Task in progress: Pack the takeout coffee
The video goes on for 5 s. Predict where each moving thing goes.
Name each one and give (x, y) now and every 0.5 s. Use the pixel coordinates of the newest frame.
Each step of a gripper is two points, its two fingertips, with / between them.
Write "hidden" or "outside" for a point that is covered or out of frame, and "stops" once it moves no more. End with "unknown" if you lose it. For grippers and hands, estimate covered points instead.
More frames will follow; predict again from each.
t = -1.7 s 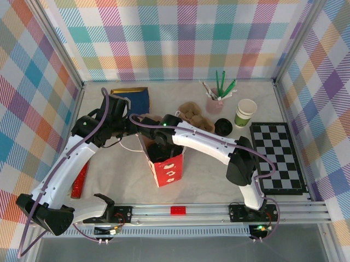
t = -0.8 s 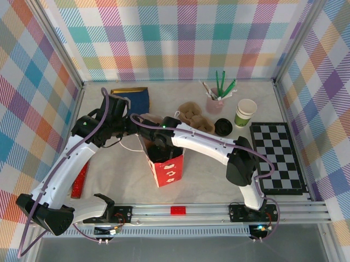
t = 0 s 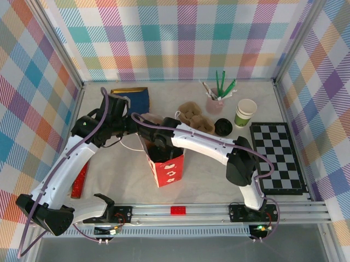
robot's right gripper: (157, 162)/(174, 156) (156, 163)/(173, 158) (154, 165)/(171, 160) (154, 167)/(170, 161) (154, 167)/(170, 162) (155, 169)/(172, 163) (154, 171)/(171, 165) (155, 172)/(172, 166) stops

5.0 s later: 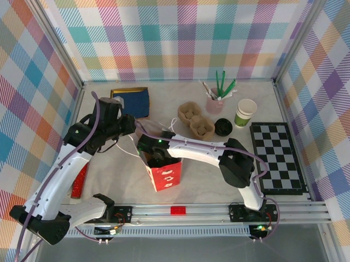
robot's left gripper: (130, 123)/(133, 122) (130, 123)/(134, 122) (130, 123)/(134, 122) (130, 123)/(135, 122) (121, 125)/(136, 121) (119, 125)/(137, 121) (118, 126)/(137, 122) (118, 128)/(137, 123) (120, 130)/(139, 126) (120, 125)/(139, 121) (119, 121)/(140, 116)
robot's right gripper: (156, 175)/(172, 169) (156, 174)/(172, 169) (156, 174)/(172, 169) (156, 174)/(172, 169) (156, 174)/(172, 169) (156, 174)/(172, 169) (156, 174)/(172, 169) (155, 173)/(174, 166) (156, 169)/(175, 162) (158, 167)/(177, 158) (159, 163)/(178, 154)

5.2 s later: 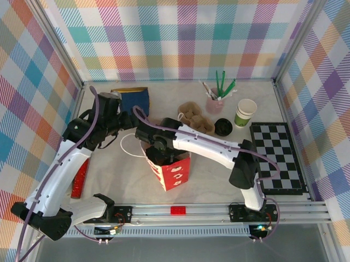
robot's left gripper: (118, 120)/(140, 115) (119, 121)/(140, 116) (117, 120)/(138, 115) (115, 119)/(137, 114) (113, 118)/(135, 112) (108, 116)/(127, 107) (110, 117)/(125, 105) (113, 118)/(126, 107) stops
robot's right gripper: (157, 159)/(177, 151) (153, 153)/(174, 144) (152, 146)/(173, 137) (150, 142)/(172, 131) (154, 138)/(174, 124) (195, 103)/(218, 99) (212, 98)/(232, 98) (213, 99)/(228, 100) (213, 99)/(225, 100) (217, 100)/(226, 101) (219, 100)/(221, 100)

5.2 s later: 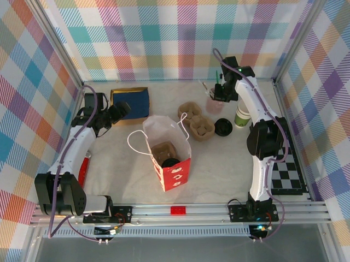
white wrapped straw: hidden hidden (220, 89) (214, 88) (191, 107) (179, 127) (169, 130) (167, 131) (166, 132) (167, 146) (167, 146)
robot's left gripper: (115, 118)/(126, 109) (113, 115)/(124, 106) (110, 115)/(122, 106) (108, 116)/(120, 108) (114, 134)/(123, 126) (118, 145)/(127, 138) (123, 154)/(132, 148) (124, 157)/(133, 151) (126, 157)/(134, 151) (129, 158)/(137, 152) (138, 157)/(144, 152)
robot's right gripper: (220, 100)/(221, 100) (227, 93)/(227, 93) (230, 90)/(230, 90) (228, 92)/(229, 92) (206, 113)/(206, 113) (195, 131)/(195, 131) (178, 130)/(178, 130) (174, 128)/(174, 128) (171, 126)/(172, 126) (159, 125)/(172, 121) (184, 112)/(204, 106)

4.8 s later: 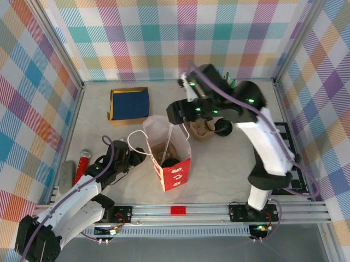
red paper bag: (168, 153) (168, 153) (172, 151) (177, 150) stops
brown pulp cup carrier: (166, 156) (166, 156) (170, 156) (177, 156) stops
white wrapped straw: (167, 146) (167, 146) (171, 145) (180, 144) stops
robot's left gripper: (136, 158)/(143, 153) (141, 157)/(146, 154) (150, 158)/(154, 155) (157, 154)/(161, 151) (143, 136)/(149, 133) (134, 108)/(143, 104) (137, 105)/(147, 103) (140, 109)/(149, 108) (143, 111)/(150, 110) stops
robot's right gripper: (171, 114)/(187, 109) (188, 116)/(212, 108) (201, 112)/(226, 106) (208, 111)/(233, 106) (212, 114)/(237, 108) (218, 116)/(243, 112) (221, 122)/(243, 119) (219, 123)/(240, 121) stops

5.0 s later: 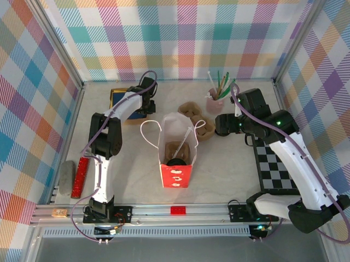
robot's left gripper: (144, 111)/(148, 111) (144, 112)/(147, 112) (144, 111)/(147, 111) (145, 109)/(146, 109) (146, 109)/(146, 109) (146, 104)/(147, 104) (135, 100)/(136, 100) (122, 109)/(122, 109) (112, 108)/(118, 106) (131, 97)/(143, 98) (132, 104)/(144, 106)

